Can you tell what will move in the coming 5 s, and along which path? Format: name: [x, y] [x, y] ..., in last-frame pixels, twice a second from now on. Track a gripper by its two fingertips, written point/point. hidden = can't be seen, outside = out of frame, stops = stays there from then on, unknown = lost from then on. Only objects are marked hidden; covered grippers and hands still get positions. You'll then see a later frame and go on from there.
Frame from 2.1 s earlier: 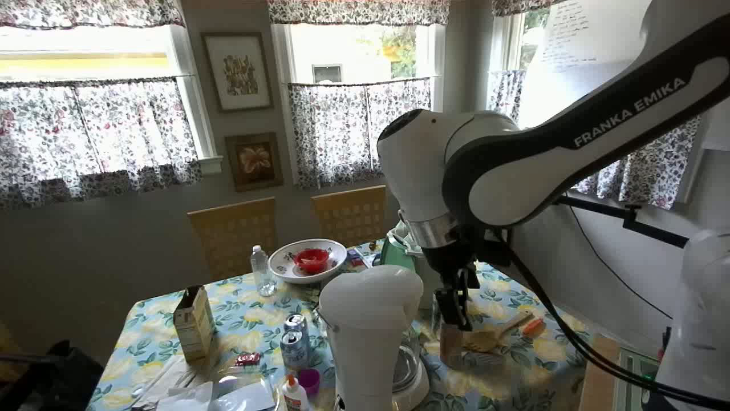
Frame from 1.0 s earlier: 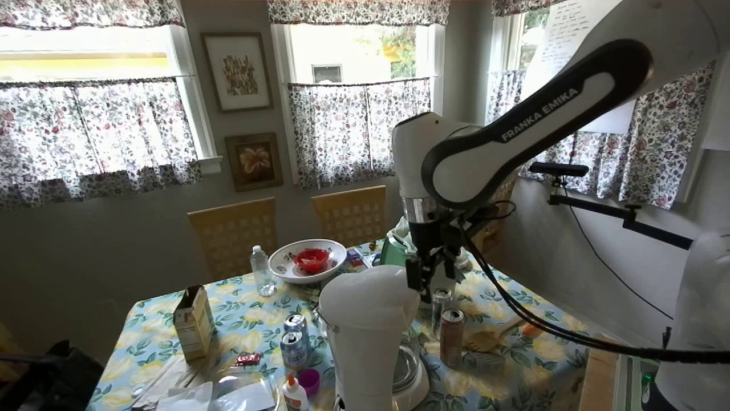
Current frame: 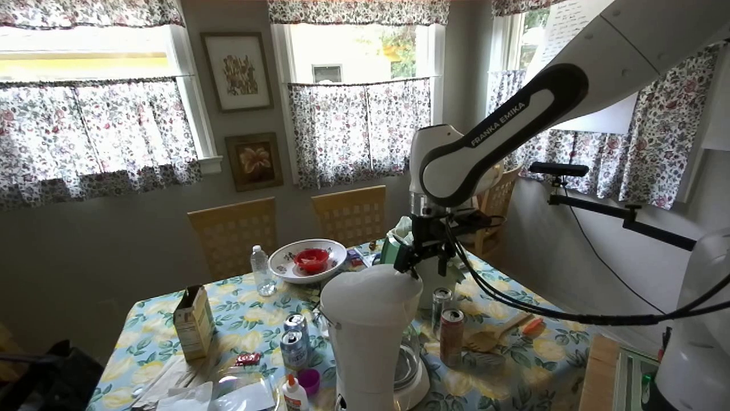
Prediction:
slim silver can: [441, 313] [441, 313] [441, 313] [441, 313] [441, 313] [441, 313] [441, 312] [440, 307] [437, 295] [445, 270] [454, 243]
gripper: [441, 274]/[413, 285] [462, 262]/[432, 268] [470, 262]/[440, 264] [461, 272]/[432, 275] [455, 285]/[427, 290] [455, 288]/[429, 296] [447, 295]/[430, 300] [445, 293]/[428, 298] [445, 279]/[427, 282] [451, 252]/[432, 255] [467, 221]/[447, 223]

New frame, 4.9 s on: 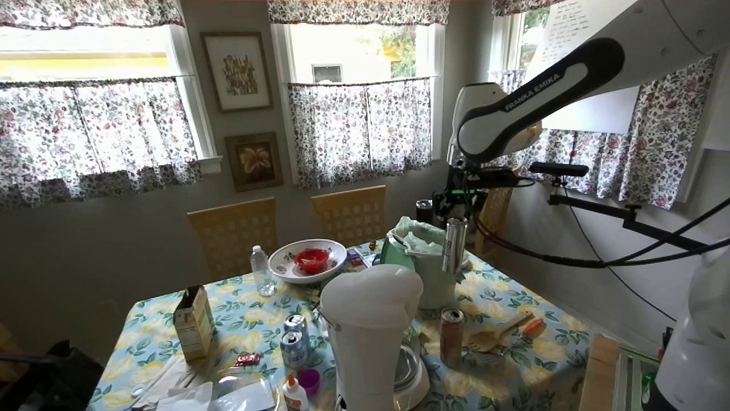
slim silver can: [454, 245] [452, 228] [450, 210] hidden hidden hidden hidden hidden hidden hidden hidden
gripper: [464, 225]/[444, 227] [475, 200]/[455, 199] [467, 190]/[447, 188] [456, 196]/[439, 194] [450, 205]/[433, 202] [446, 209]/[422, 204] [442, 205]/[416, 200] [455, 229]/[425, 228] [468, 254]/[437, 259] [460, 261]/[431, 266] [447, 269]/[428, 271]

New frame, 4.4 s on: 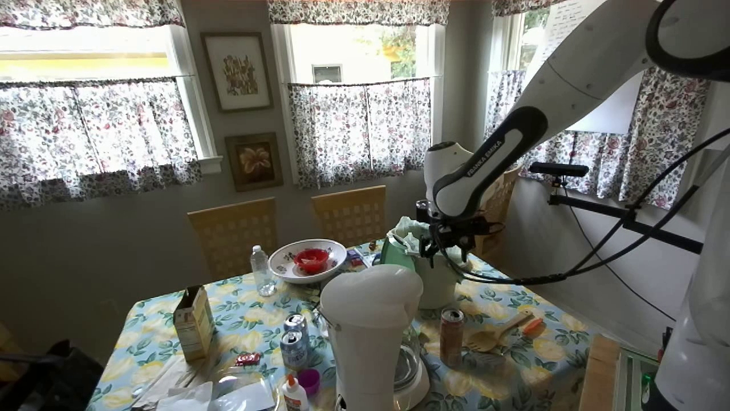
gripper: [463, 260]/[434, 265] [450, 268]/[428, 271] [432, 273]/[426, 274] [420, 279]/[420, 279] [415, 278]/[415, 278] [404, 275]/[404, 275] [397, 272]/[397, 271] [397, 271]/[397, 271] [403, 272]/[389, 269] [404, 269]/[378, 263] [401, 266]/[378, 261]

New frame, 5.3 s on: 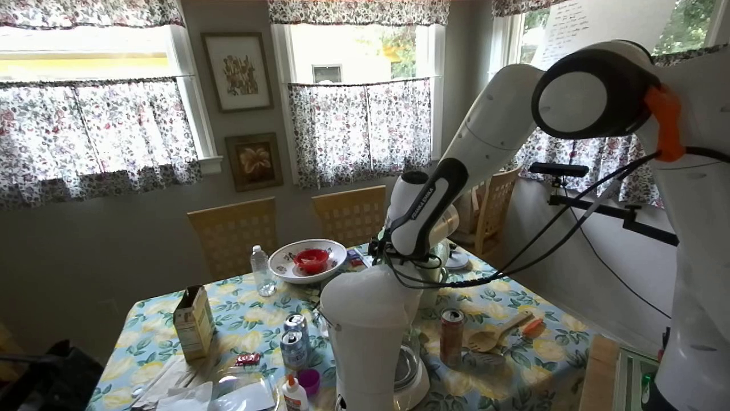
small white bin with liner: [416, 266] [423, 265] [429, 264] [435, 263] [436, 263] [436, 263] [436, 263] [436, 263] [433, 263] [430, 264] [427, 265]
green bin lid: [388, 272] [393, 271] [398, 270] [403, 269] [404, 269] [404, 269] [404, 269] [403, 269] [398, 269] [393, 269] [388, 269]
gripper: [399, 265]/[376, 262] [401, 265]/[377, 264] [422, 267]/[395, 268] [447, 270]/[420, 271] [440, 275]/[415, 278] [431, 278]/[417, 280] [433, 277]/[422, 279] [429, 278]/[425, 278] [424, 278]/[420, 279] [415, 281]/[411, 281] [405, 284]/[401, 283]

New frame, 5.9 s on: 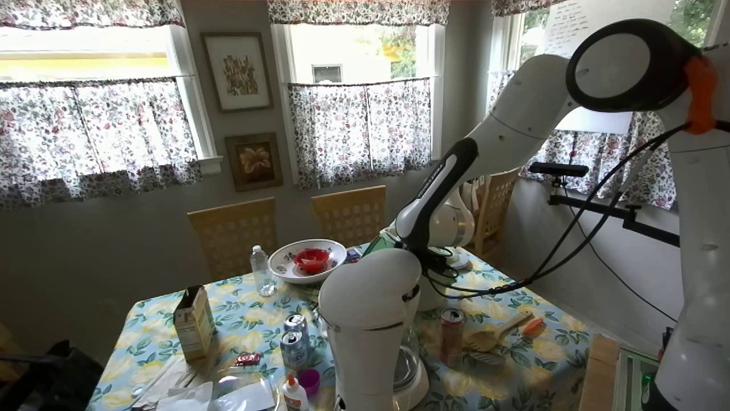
gripper: [399, 283]/[396, 281] [412, 285]/[408, 284] [422, 285]/[418, 285] [417, 282]/[413, 281] [408, 283]/[404, 282] [408, 287]/[404, 285] [404, 286]/[401, 284] [402, 279]/[399, 276] [403, 275]/[399, 272] stops

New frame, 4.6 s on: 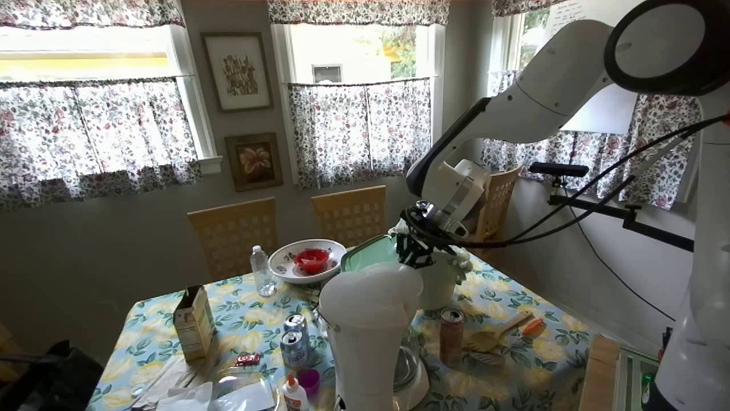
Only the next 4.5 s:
green bin lid: [375, 260] [371, 260] [369, 260] [368, 259] [367, 257] [367, 254] [368, 252] [369, 250] [370, 247] [371, 244]
gripper: [402, 273]/[399, 270] [396, 275]/[393, 272] [393, 272]/[390, 270] [389, 273]/[386, 270] [387, 271]/[385, 268] [387, 268]/[385, 265] [390, 265]/[388, 262] [391, 262]/[389, 258] [395, 262]/[393, 259] [399, 260]/[397, 257]

